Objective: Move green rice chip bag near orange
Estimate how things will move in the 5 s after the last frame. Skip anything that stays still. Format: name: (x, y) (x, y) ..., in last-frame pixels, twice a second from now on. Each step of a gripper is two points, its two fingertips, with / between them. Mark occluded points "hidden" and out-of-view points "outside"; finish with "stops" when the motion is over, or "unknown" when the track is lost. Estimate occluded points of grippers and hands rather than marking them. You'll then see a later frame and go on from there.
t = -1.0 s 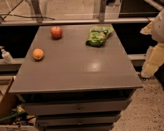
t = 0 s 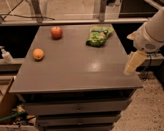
robot gripper: (126, 73)/(127, 37) (120, 66)/(124, 34) (118, 63)/(121, 31) (113, 57)/(117, 25) (107, 50)/(112, 21) (103, 48)/(110, 20) (99, 47)/(109, 21) (98, 46)/(108, 22) (97, 45)/(106, 25) (98, 40)/(102, 31) (99, 40)/(102, 32)

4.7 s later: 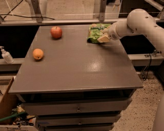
green rice chip bag: (99, 33) (100, 33) (99, 35) (96, 38) (90, 44) (80, 49) (69, 52) (63, 52) (58, 51) (55, 50) (55, 49)
robot gripper: (98, 40)/(102, 31) (100, 39)/(103, 32) (99, 39)/(102, 33) (98, 40)/(101, 33) (95, 45)/(97, 38) (87, 50)/(89, 43) (77, 53)/(78, 45) (70, 53)/(71, 45) (65, 52)/(66, 45) (63, 52)/(63, 46) (63, 52)/(63, 46)

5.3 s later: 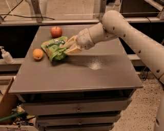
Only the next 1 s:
robot gripper: (64, 52)/(63, 46) (67, 57)/(64, 42) (73, 64)/(67, 33)

